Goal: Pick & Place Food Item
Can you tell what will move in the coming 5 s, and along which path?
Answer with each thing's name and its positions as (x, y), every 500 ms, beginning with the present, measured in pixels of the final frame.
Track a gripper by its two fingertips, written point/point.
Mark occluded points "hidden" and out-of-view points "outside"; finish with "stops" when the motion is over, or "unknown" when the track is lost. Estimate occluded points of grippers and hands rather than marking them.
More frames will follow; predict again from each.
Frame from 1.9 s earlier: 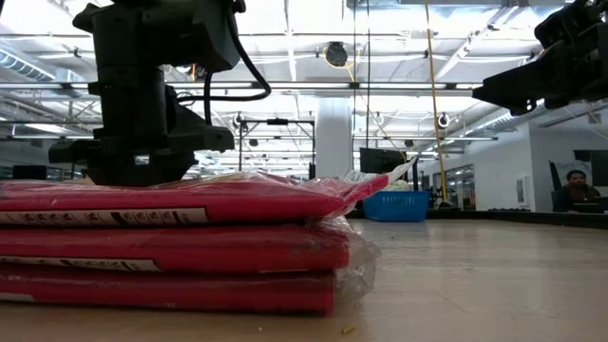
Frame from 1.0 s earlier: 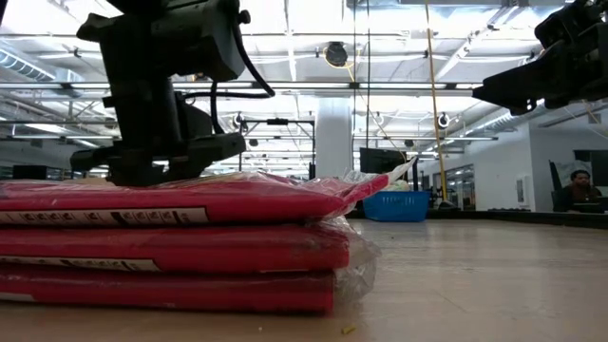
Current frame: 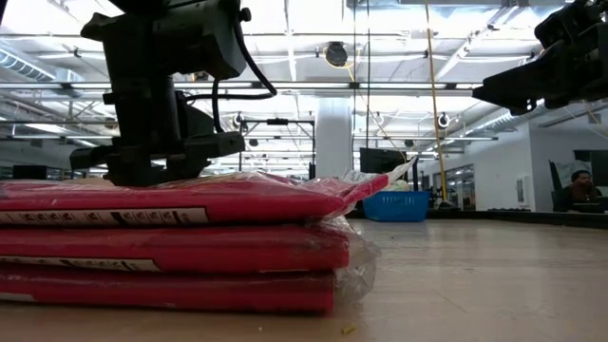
dark green food item: hidden hidden (178, 179) (272, 134) (296, 118) (290, 135) (293, 174) hidden hidden hidden hidden
robot's left gripper: (156, 231)/(175, 231) (164, 229)/(173, 229) (202, 184)/(207, 182) (295, 125)/(299, 122) (298, 113)/(302, 111) (295, 134)/(298, 132) (296, 174)/(299, 173) (297, 176)/(301, 174) (296, 176)/(302, 173) (292, 174)/(307, 168) (310, 112)/(321, 98)

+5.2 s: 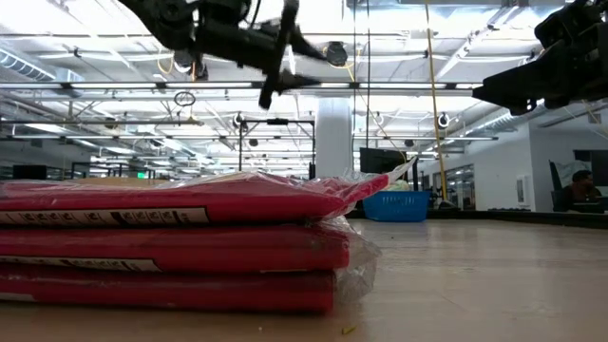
robot's left gripper: (323, 77)/(330, 56) outside (276, 45)/(265, 5) (209, 147)/(204, 136) (191, 218)/(182, 223) (204, 227)/(202, 234) (182, 240)/(181, 245) (168, 244)/(171, 248) (186, 241)/(188, 242) (231, 229)/(235, 228) (306, 188)/(312, 185)

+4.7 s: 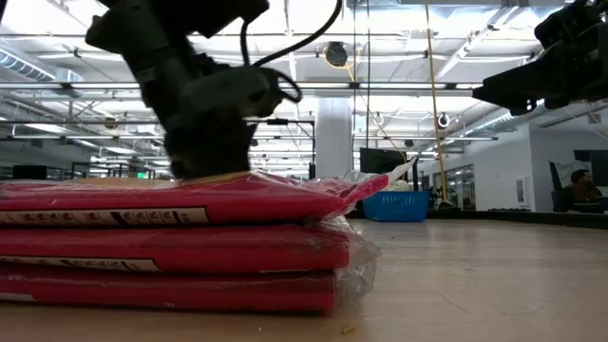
small dark food item: hidden (311, 174) (312, 165) (313, 156) (311, 150) (304, 166) (303, 175) hidden hidden hidden hidden
robot's left gripper: (261, 215)/(266, 213) (328, 171)/(334, 167) (351, 135)/(357, 132) (336, 138)/(341, 136) (315, 147)/(320, 146) (308, 163)/(314, 163) (305, 169)/(311, 169) (305, 169)/(311, 169) (305, 169)/(311, 169) (303, 171)/(309, 171) (302, 175)/(308, 175)

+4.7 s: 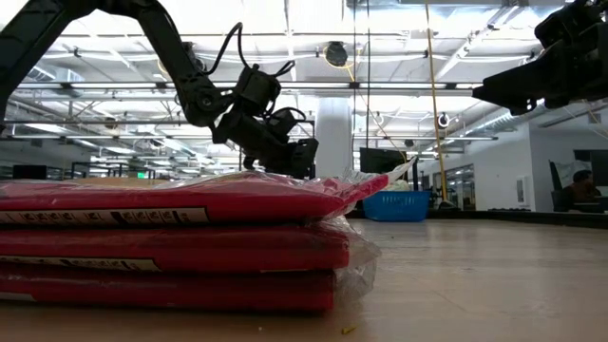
robot's left gripper: (302, 173)/(308, 173) (302, 176)/(308, 176) (302, 177)/(308, 176) (295, 179)/(312, 177) (301, 174)/(320, 170) (342, 149)/(357, 137) (381, 124)/(392, 99) (285, 133)/(292, 113) (224, 198)/(227, 194) (199, 229)/(201, 228) (213, 218)/(212, 214)

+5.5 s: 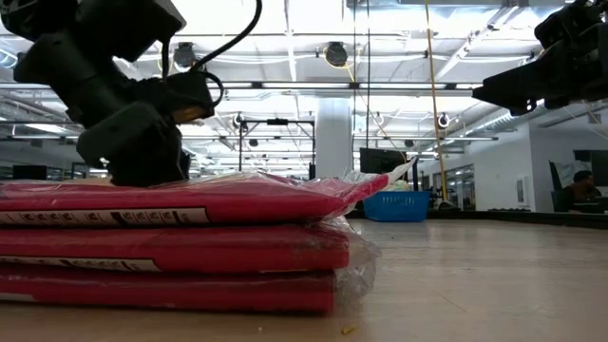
small dark food item: hidden hidden hidden hidden hidden hidden hidden (286, 137) (282, 142) (285, 150) (303, 160)
robot's left gripper: (212, 217)/(209, 219) (209, 215)/(206, 216) (208, 232)/(205, 238) (206, 235)/(201, 242) (201, 240)/(196, 245) (203, 238)/(202, 240) (240, 210)/(242, 208) (299, 136)/(304, 133) (296, 136)/(301, 133) (282, 143)/(288, 141) (320, 164)/(327, 163)

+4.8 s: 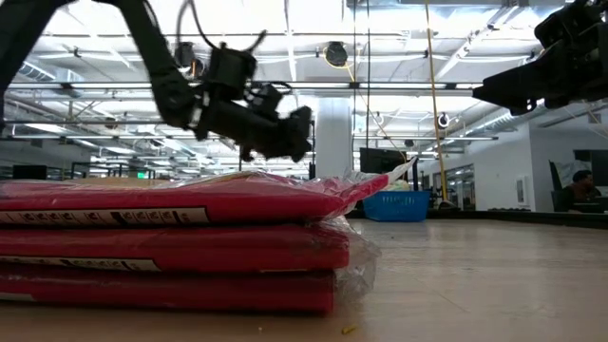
small dark food item: (298, 153) (310, 171) (308, 173) hidden hidden hidden hidden hidden hidden hidden hidden
robot's left gripper: (308, 150)/(314, 148) (315, 164)/(322, 163) (312, 169)/(319, 167) (308, 171)/(316, 168) (309, 173)/(325, 166) (335, 117)/(348, 113) (320, 103)/(326, 93) (259, 153)/(263, 150) (232, 168)/(232, 168) (218, 198)/(215, 199) (215, 218)/(210, 221)

